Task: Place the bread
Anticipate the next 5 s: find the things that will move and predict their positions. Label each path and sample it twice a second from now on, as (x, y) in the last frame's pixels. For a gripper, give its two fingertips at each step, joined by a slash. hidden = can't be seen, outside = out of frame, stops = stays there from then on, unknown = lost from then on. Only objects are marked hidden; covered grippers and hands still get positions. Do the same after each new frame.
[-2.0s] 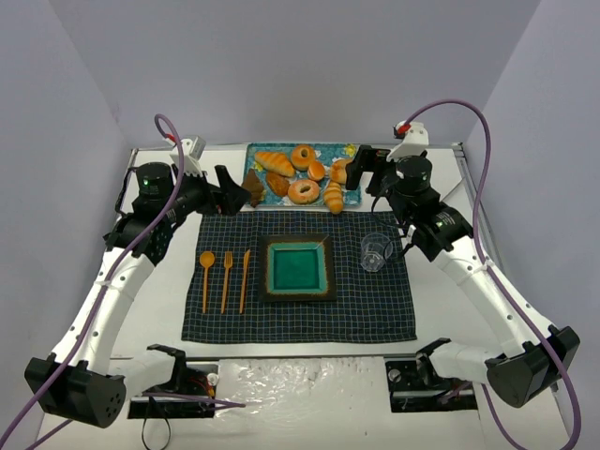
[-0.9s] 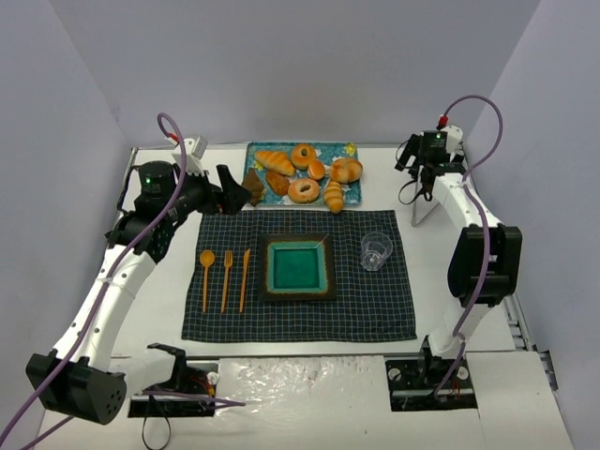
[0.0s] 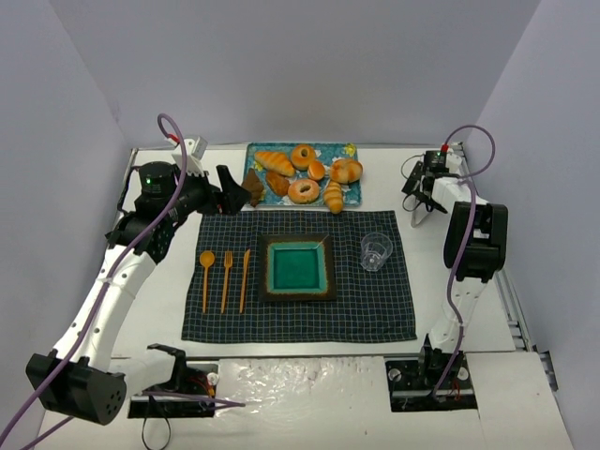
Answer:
metal tongs: (428, 197) (428, 197) (428, 197) (428, 195) (427, 178) (376, 167) (361, 170) (357, 175) (355, 179) (353, 182) (354, 185)
right gripper: (406, 191)/(430, 208) (406, 195)/(439, 213) (409, 197)/(435, 212) (412, 199)/(431, 213) (412, 178)/(430, 189) (367, 180)/(385, 187) (352, 183)/(371, 187) (346, 186)/(367, 191) (345, 189)/(366, 193) (344, 192)/(364, 195) (348, 194)/(364, 197)

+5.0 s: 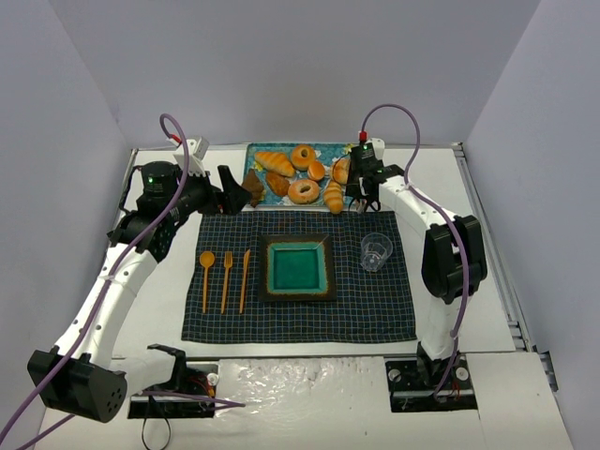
twisted ring bread: (347, 171) (347, 169) (350, 145) (312, 186) (299, 218) (289, 250) (285, 254) (285, 258) stops
metal tongs: (354, 185) (355, 183) (366, 164) (349, 200) (332, 237) (322, 264) (317, 269) (316, 269) (318, 258) (372, 207) (411, 180)
left gripper: (222, 167)/(251, 195) (222, 167)/(251, 195) (222, 166)/(251, 195) (222, 167)/(251, 195) (225, 168)/(252, 197) (230, 171)/(253, 201) (231, 175)/(252, 204) (229, 178)/(250, 206) (227, 177)/(248, 205) stops
right gripper: (348, 194)/(364, 197) (349, 193)/(364, 196) (359, 175)/(376, 181) (350, 214)/(361, 199) (333, 250)/(343, 234) (322, 274)/(329, 257) (317, 279)/(325, 262) (313, 280)/(325, 261) (316, 271)/(327, 251) (366, 220)/(382, 217) (397, 189)/(416, 196)

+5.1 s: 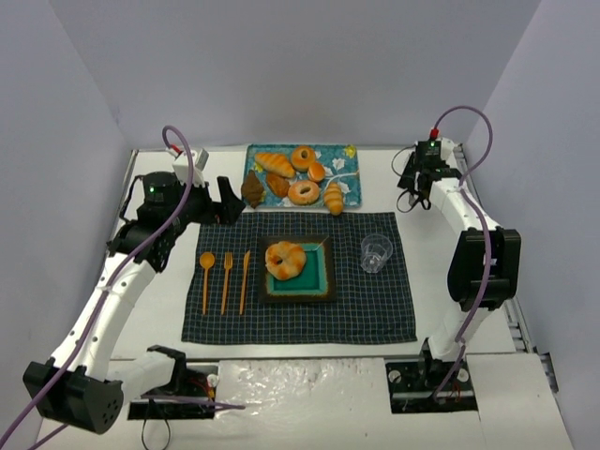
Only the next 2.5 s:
metal tongs: (416, 179) (422, 184) (429, 194) (429, 201) stops
right gripper: (400, 186)/(419, 194) (406, 189)/(425, 200) (411, 196)/(435, 209) (406, 198)/(440, 211) (404, 183)/(428, 193) (391, 169)/(409, 177)

